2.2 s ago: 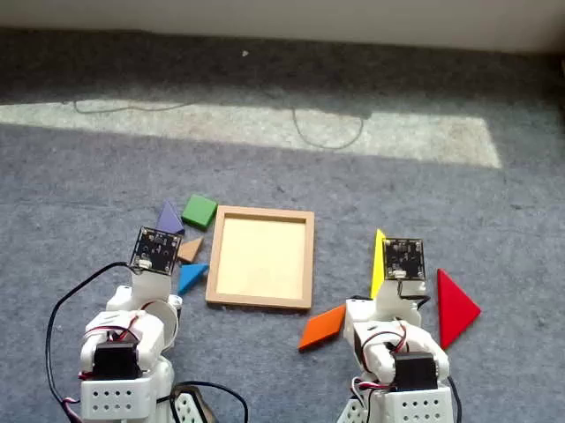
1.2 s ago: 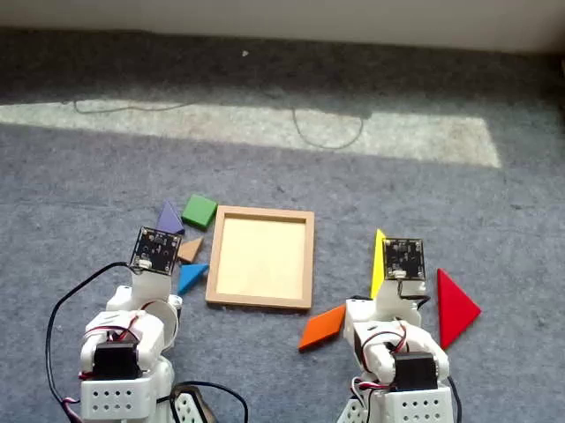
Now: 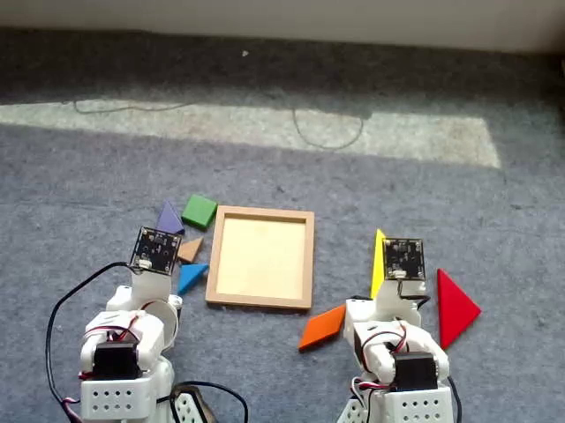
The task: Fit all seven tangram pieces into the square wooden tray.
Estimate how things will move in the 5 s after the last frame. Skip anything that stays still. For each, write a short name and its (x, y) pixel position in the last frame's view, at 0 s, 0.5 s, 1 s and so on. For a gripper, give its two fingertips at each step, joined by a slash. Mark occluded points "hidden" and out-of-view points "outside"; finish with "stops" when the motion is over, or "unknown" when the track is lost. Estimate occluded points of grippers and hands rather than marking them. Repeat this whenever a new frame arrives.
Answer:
left gripper: (165, 287)/(158, 286) (156, 283)/(149, 282) (146, 278)/(139, 278) (139, 275)/(132, 275) stops
right gripper: (379, 297)/(386, 297) (383, 284)/(396, 285) (388, 272)/(407, 274) (384, 265)/(414, 265) (374, 272)/(409, 273) (372, 270)/(408, 271) (371, 263)/(406, 263) (372, 258)/(407, 258) (373, 257)/(409, 261) (373, 260)/(410, 265) (373, 263)/(411, 269)

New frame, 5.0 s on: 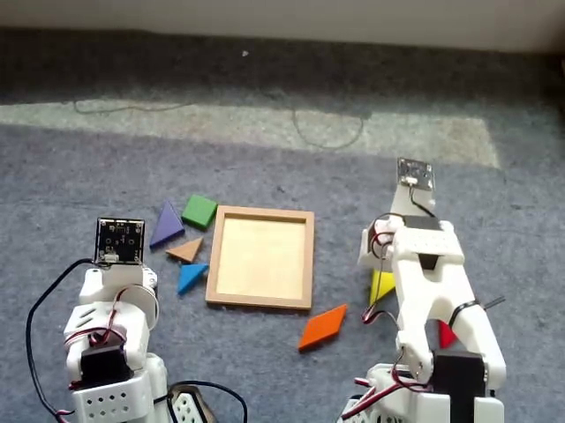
large yellow triangle: (388, 267) (388, 267) (388, 267) (388, 267) (388, 267) (388, 264) (389, 257) (390, 250) (392, 253) stops
right gripper: (373, 263)/(411, 269) (372, 268)/(409, 274) (372, 268)/(409, 274) (373, 268)/(409, 274) (374, 268)/(409, 273) (375, 266)/(409, 271) (376, 262)/(409, 265) (378, 258)/(410, 260) (376, 255)/(409, 255) (374, 252)/(408, 250) (373, 250)/(406, 247)

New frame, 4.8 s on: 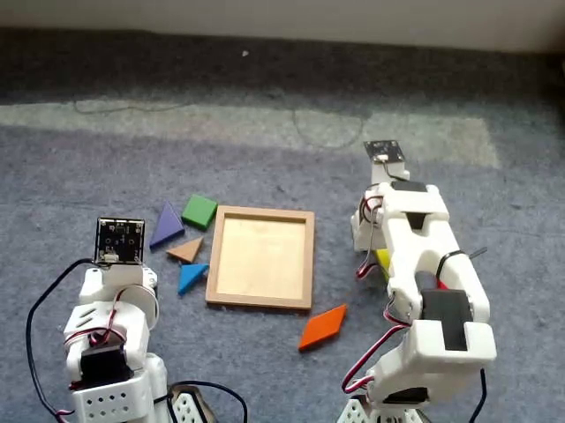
large yellow triangle: (392, 255) (389, 256) (387, 257) (380, 259) (370, 263) (361, 265) (360, 265) (358, 266) (355, 268) (352, 271) (346, 277)
right gripper: (373, 250)/(406, 247) (374, 249)/(406, 247) (375, 244)/(406, 242) (350, 245)/(380, 241) (309, 249)/(337, 242) (283, 253)/(311, 244) (323, 251)/(356, 248) (340, 249)/(377, 249) (343, 246)/(381, 248) (345, 243)/(386, 247) (353, 241)/(391, 246)

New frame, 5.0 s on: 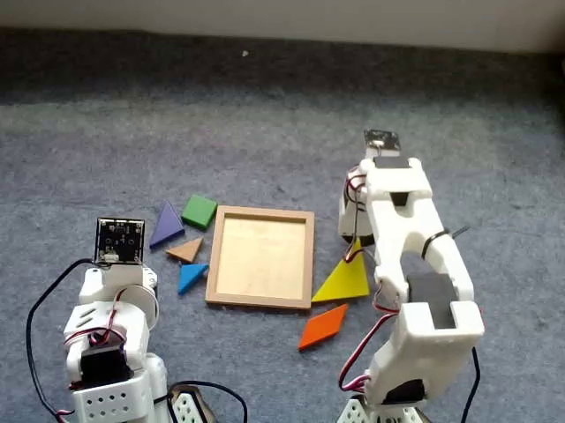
large yellow triangle: (346, 277) (344, 288) (343, 293) (343, 293) (339, 286) (338, 286) (337, 286) (335, 286) (334, 288) (337, 295) (338, 300)
orange parallelogram: (322, 327) (322, 327) (322, 329) (322, 329) (322, 329) (322, 329) (322, 329) (322, 329) (322, 329) (324, 335) (326, 340)
right gripper: (353, 241)/(391, 246) (364, 250)/(403, 252) (355, 287)/(394, 284) (348, 289)/(387, 283) (335, 283)/(376, 271) (328, 295)/(372, 283) (320, 289)/(365, 278) (317, 288)/(362, 277) (313, 300)/(359, 287) (322, 285)/(367, 274) (331, 272)/(376, 260)

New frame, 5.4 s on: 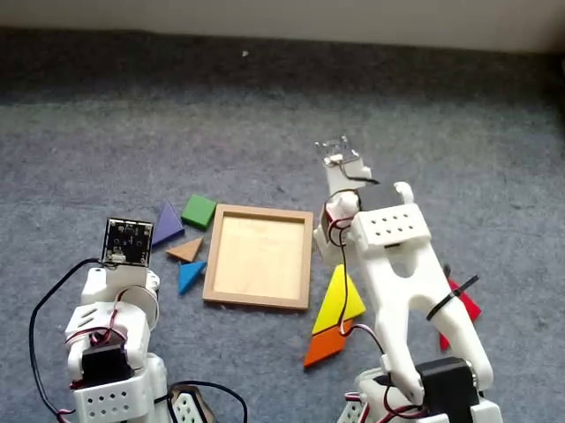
large yellow triangle: (338, 302) (338, 302) (338, 302) (338, 302) (338, 302) (338, 302) (337, 302) (336, 302) (334, 299) (332, 293) (329, 287)
right gripper: (339, 264)/(383, 249) (337, 278)/(384, 279) (330, 295)/(373, 301) (326, 296)/(366, 309) (324, 294)/(362, 309) (322, 297)/(359, 311) (322, 298)/(358, 312) (323, 299)/(356, 313) (321, 292)/(354, 302) (317, 279)/(351, 283) (314, 267)/(347, 265)

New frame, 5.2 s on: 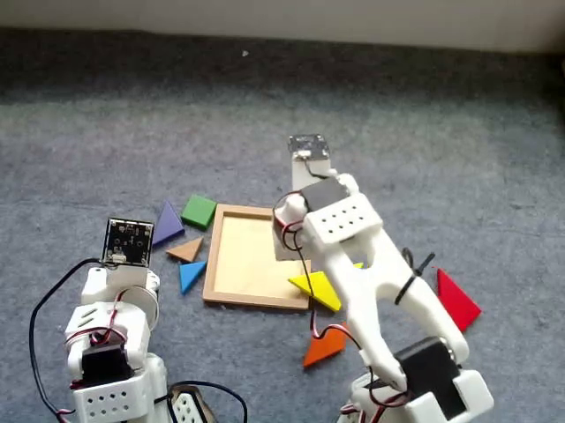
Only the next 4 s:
large yellow triangle: (328, 285) (328, 285) (326, 284) (302, 275) (278, 266) (269, 264) (260, 261) (244, 262) (236, 263)
right gripper: (313, 262)/(346, 257) (340, 279)/(374, 275) (354, 291)/(389, 286) (335, 277)/(370, 273) (316, 263)/(352, 259) (300, 258)/(335, 252) (283, 253)/(318, 244) (257, 252)/(291, 239) (254, 249)/(287, 235)

